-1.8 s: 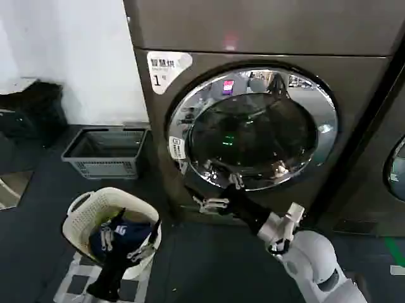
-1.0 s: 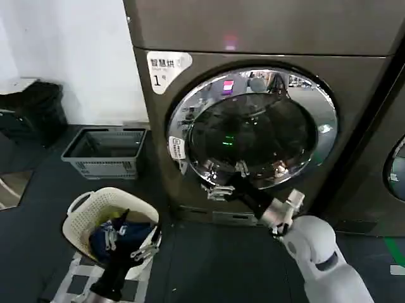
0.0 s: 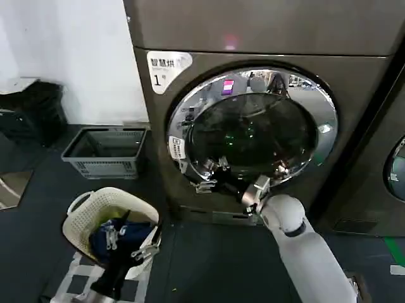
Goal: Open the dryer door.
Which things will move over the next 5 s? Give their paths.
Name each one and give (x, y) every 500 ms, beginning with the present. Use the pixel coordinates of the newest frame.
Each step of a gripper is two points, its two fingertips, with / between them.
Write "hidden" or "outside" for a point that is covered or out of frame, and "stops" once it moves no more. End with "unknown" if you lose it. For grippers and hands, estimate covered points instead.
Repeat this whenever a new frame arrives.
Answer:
round glass dryer door: (252, 129) (252, 129) (252, 129) (252, 129) (252, 130) (252, 131) (252, 134) (252, 136) (252, 139) (252, 142) (253, 147)
robot's left gripper: (142, 208)/(169, 217) (142, 209)/(169, 218) (142, 208)/(169, 218) (142, 208)/(169, 217) (142, 208)/(169, 217) (142, 207)/(169, 217) (136, 207)/(163, 216) (128, 203)/(155, 212) (121, 194)/(147, 204) (105, 183)/(131, 193) (108, 174)/(131, 184)
robot's right gripper: (175, 173)/(190, 156) (169, 172)/(184, 155) (166, 171)/(180, 155) (161, 170)/(176, 154) (157, 173)/(170, 156) (157, 180)/(170, 162) (161, 190)/(172, 170) (164, 195)/(173, 174) (166, 201)/(173, 179) (170, 211)/(175, 186) (179, 224)/(178, 197)

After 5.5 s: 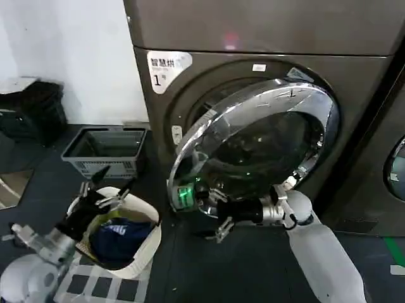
round glass dryer door: (254, 151) (255, 154) (256, 158) (258, 162) (259, 165) (260, 166) (261, 167) (262, 169) (266, 175) (278, 185) (293, 196)
robot's left gripper: (118, 165)/(138, 175) (122, 155)/(142, 166) (132, 148)/(149, 160) (153, 150)/(169, 164) (172, 152)/(186, 167) (185, 154)/(199, 171) (197, 159)/(210, 178) (210, 165)/(222, 185) (222, 172)/(234, 194) (234, 183)/(245, 208) (251, 192)/(262, 220)
robot's right gripper: (190, 238)/(185, 208) (194, 239)/(189, 209) (197, 250)/(191, 219) (203, 256)/(197, 224) (209, 262)/(202, 228) (226, 252)/(222, 218) (252, 245)/(252, 211) (293, 226)/(300, 198) (339, 207)/(358, 186) outside outside

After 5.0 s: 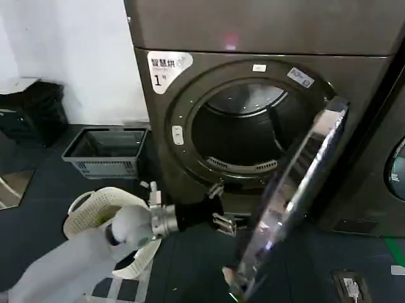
round glass dryer door: (293, 196) (315, 202) (336, 207) (358, 212) (377, 209) (389, 205) (394, 199) (394, 190) (393, 182) stops
robot's left gripper: (251, 192)/(262, 220) (277, 201)/(287, 233) (303, 203)/(314, 237) (325, 209)/(337, 244) (345, 215)/(358, 248) (366, 211)/(381, 243) (380, 204)/(396, 235) (393, 200)/outside (371, 190)/(387, 217) (368, 188)/(384, 215) (389, 187)/outside

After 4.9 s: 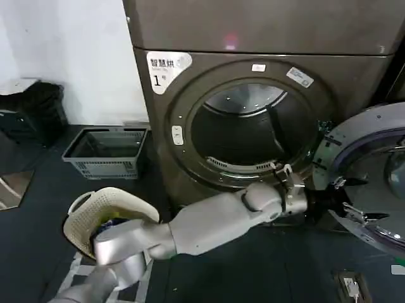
robot's left gripper: (384, 188)/(401, 217) (395, 191)/outside (363, 191)/(377, 225) (319, 186)/(327, 219) (266, 181)/(270, 212) (210, 186)/(210, 214) (154, 183)/(153, 207) (118, 187)/(117, 209) (106, 191)/(106, 213) (94, 190)/(93, 212) (89, 189)/(89, 210)

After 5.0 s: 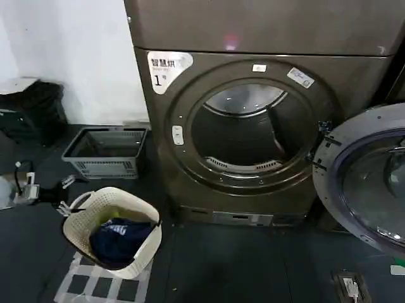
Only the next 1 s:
robot's left gripper: (89, 189)/(89, 210) (90, 195)/(88, 217) (90, 197)/(88, 219)

